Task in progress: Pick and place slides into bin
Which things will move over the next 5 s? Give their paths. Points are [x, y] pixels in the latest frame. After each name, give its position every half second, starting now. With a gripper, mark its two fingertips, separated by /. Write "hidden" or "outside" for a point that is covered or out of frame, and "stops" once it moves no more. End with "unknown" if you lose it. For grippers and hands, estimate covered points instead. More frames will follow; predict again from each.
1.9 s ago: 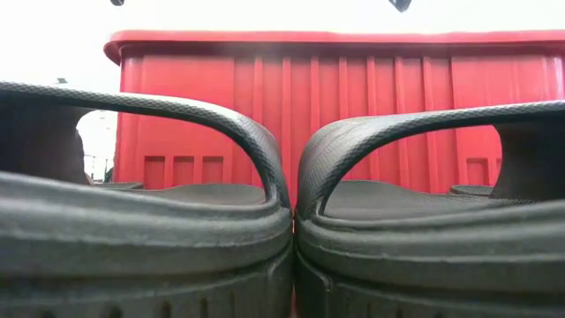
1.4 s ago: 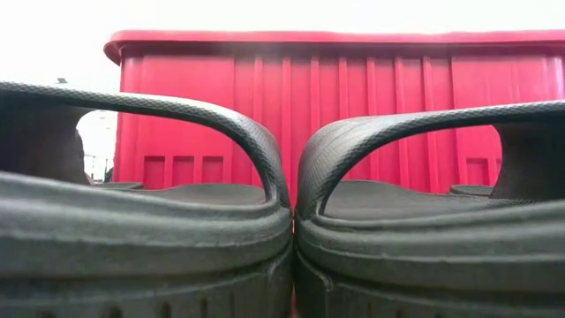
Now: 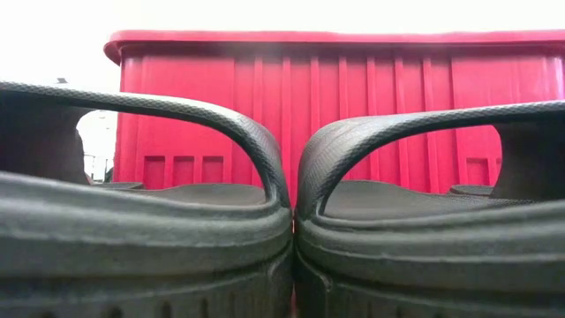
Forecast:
black slide with padded strap: [534, 181] [534, 181] [534, 181] [534, 181] [534, 181] [534, 181] [535, 178] [537, 174] [533, 149] [507, 43] hidden

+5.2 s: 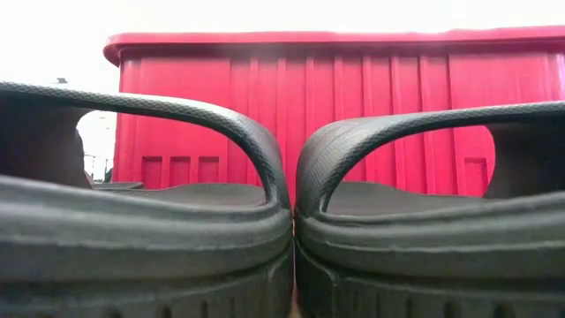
right gripper: outside [371, 18]/[383, 11] [388, 50]/[400, 45] [405, 82]/[417, 79] [416, 103]/[428, 101] [419, 108]/[431, 106] [422, 112]/[434, 110] [422, 114]/[437, 112] [417, 111]/[440, 111] [408, 106]/[452, 105] [377, 84]/[433, 84]

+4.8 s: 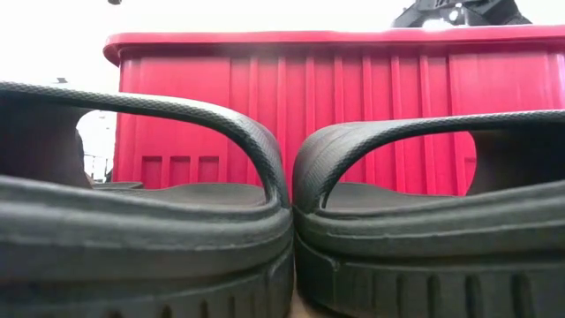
right gripper: [402, 102]/[463, 99] [340, 57]/[388, 62] outside outside outside outside outside outside outside outside outside

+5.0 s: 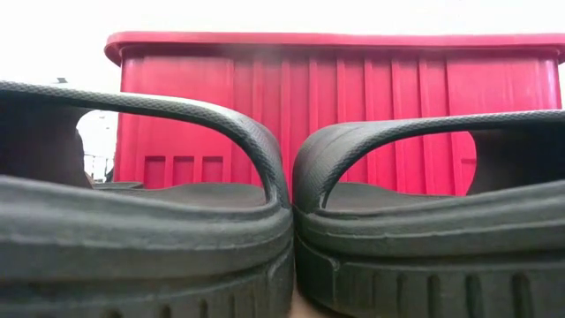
black slide with textured strap: [434, 218] [434, 218] [436, 219] [442, 221] [458, 225] [441, 40] hidden hidden [249, 7] hidden hidden
left gripper: outside outside [412, 58]/[452, 11] [404, 151]/[460, 64] [431, 202]/[486, 112] outside outside outside outside [256, 57]/[260, 44] [250, 72]/[255, 60]

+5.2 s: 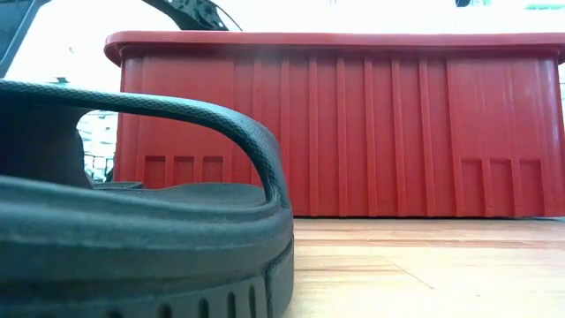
left gripper: [247, 79]/[252, 69] [241, 105]/[248, 95] [237, 124]/[245, 115] [234, 126]/[246, 116] [224, 133]/[249, 118] [221, 129]/[255, 110] [222, 95]/[255, 74] outside outside outside outside

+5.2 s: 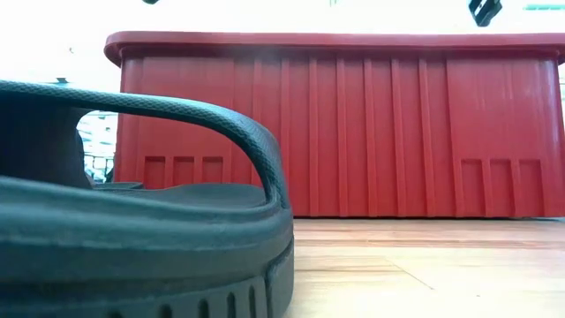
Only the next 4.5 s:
black slide with textured strap: [132, 212] [132, 212] [132, 212] [132, 212] [143, 192] [186, 50] hidden hidden [350, 1] [347, 2]
left gripper: outside outside [83, 46]/[53, 0] [111, 132]/[69, 59] [113, 202]/[75, 102] outside outside outside outside outside

